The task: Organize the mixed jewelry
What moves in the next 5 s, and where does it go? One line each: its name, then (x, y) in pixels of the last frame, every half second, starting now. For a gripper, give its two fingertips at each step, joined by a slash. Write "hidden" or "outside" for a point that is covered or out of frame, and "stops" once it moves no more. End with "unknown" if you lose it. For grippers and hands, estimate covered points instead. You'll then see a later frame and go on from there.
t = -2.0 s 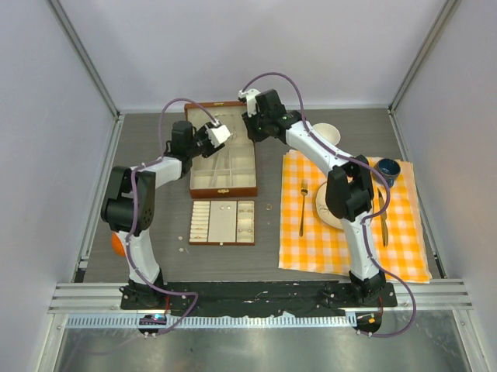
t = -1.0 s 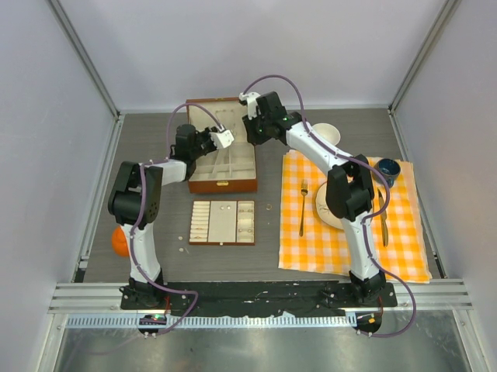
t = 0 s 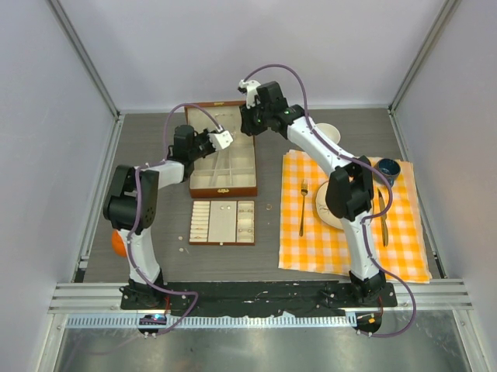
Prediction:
robot's left gripper: (216, 137)/(216, 137) (218, 142)/(218, 142) (215, 137)/(218, 142) (212, 135)/(217, 144) (212, 133)/(215, 139) (211, 132)/(215, 139) (209, 130)/(215, 140) (208, 128)/(215, 138) (211, 132)/(212, 134) (212, 136)/(212, 136) (215, 140)/(215, 140)
robot's right gripper: (242, 131)/(245, 129) (234, 142)/(239, 140) (233, 141)/(239, 138) (233, 141)/(239, 138) (234, 138)/(240, 135) (238, 128)/(244, 125) (239, 127)/(245, 124) (240, 131)/(246, 128) stops

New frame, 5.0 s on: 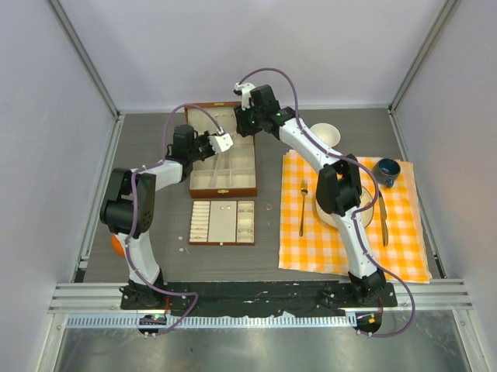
robot's left gripper: (215, 141)/(215, 141) (211, 135)/(214, 141) (208, 132)/(214, 144) (209, 134)/(213, 142) (211, 136)/(211, 136) (211, 137)/(211, 137) (215, 141)/(215, 142) (213, 137)/(215, 142) (208, 129)/(215, 143) (210, 133)/(215, 142) (212, 136)/(212, 137)
robot's right gripper: (237, 132)/(243, 129) (234, 136)/(240, 133) (234, 136)/(240, 132) (235, 136)/(241, 133) (235, 137)/(241, 134) (235, 138)/(241, 135) (232, 139)/(241, 134) (228, 139)/(238, 133) (231, 137)/(241, 132) stops

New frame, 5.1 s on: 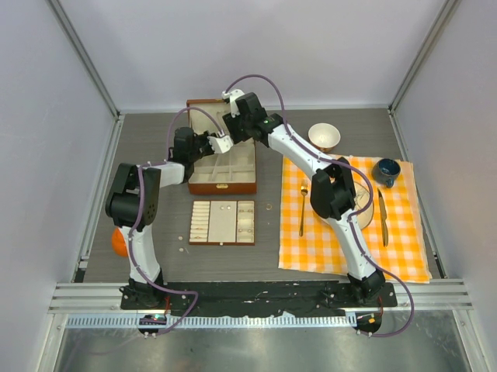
robot's left gripper: (212, 136)/(212, 137) (212, 139)/(212, 139) (216, 148)/(216, 148) (215, 146)/(215, 146) (211, 145)/(211, 146) (210, 145)/(211, 146) (209, 145)/(209, 145) (203, 137)/(206, 140) (197, 130)/(203, 136) (189, 134)/(200, 141) (179, 141)/(196, 151)
robot's right gripper: (232, 137)/(242, 131) (233, 136)/(243, 131) (230, 138)/(240, 132) (227, 140)/(237, 134) (230, 143)/(239, 137) (231, 136)/(235, 133) (233, 133)/(233, 133) (233, 135)/(234, 135) (231, 135)/(238, 130) (240, 146)/(251, 137) (260, 159)/(270, 149)

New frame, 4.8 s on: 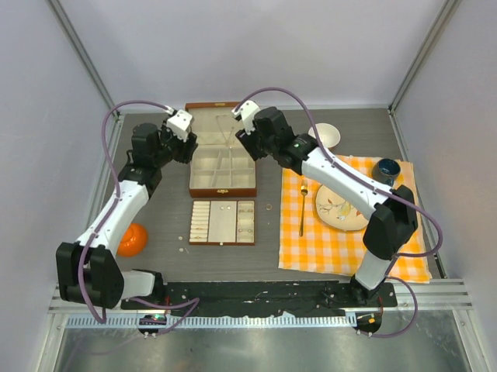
robot's left gripper: (184, 136)/(197, 144) (171, 152)/(194, 164) (175, 166)/(199, 177) (177, 169)/(200, 179) (177, 170)/(200, 180) stops
robot's right gripper: (250, 147)/(261, 137) (271, 178)/(279, 168) (271, 194)/(277, 185) (271, 207)/(277, 200) (270, 208)/(275, 202) (268, 207)/(273, 201) (268, 207)/(273, 202) (267, 202)/(272, 196) stops

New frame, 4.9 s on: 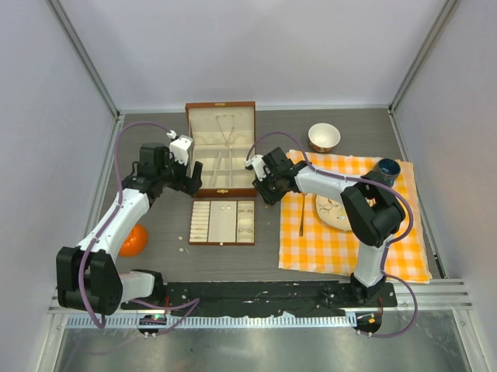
small gold ring: (268, 205) (268, 205) (268, 205) (268, 202) (265, 191) (259, 175) (254, 170) (252, 169) stops
robot's left gripper: (178, 173)/(201, 183) (178, 174)/(201, 183) (179, 174)/(201, 183) (183, 174)/(204, 185) (204, 170)/(221, 178) (211, 171)/(227, 178) (227, 173)/(239, 177) (236, 168)/(246, 170) (242, 165)/(249, 165) (246, 166)/(250, 166) (250, 165)/(250, 165)
robot's right gripper: (266, 202)/(271, 196) (268, 204)/(272, 199) (267, 202)/(270, 198) (269, 200)/(269, 200) (263, 178)/(263, 178) (260, 172)/(260, 172) (253, 167)/(253, 167) stops

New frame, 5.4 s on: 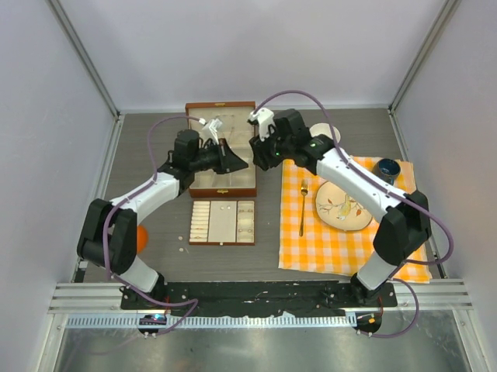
robot's left gripper: (247, 164)/(247, 164) (243, 156)/(244, 156) (244, 158)/(244, 158) (244, 161)/(244, 161) (244, 162)/(244, 162) (214, 146)/(220, 146) (149, 151)/(157, 143) (135, 160)/(145, 153) (133, 162)/(144, 154) stops
robot's right gripper: (256, 161)/(264, 154) (252, 164)/(258, 156) (249, 167)/(253, 162) (247, 165)/(250, 162) (248, 163)/(248, 163) (248, 162)/(248, 162) (215, 185)/(215, 185) (203, 202)/(203, 202) (202, 208)/(202, 208) (203, 212)/(203, 212) (202, 213)/(202, 213)

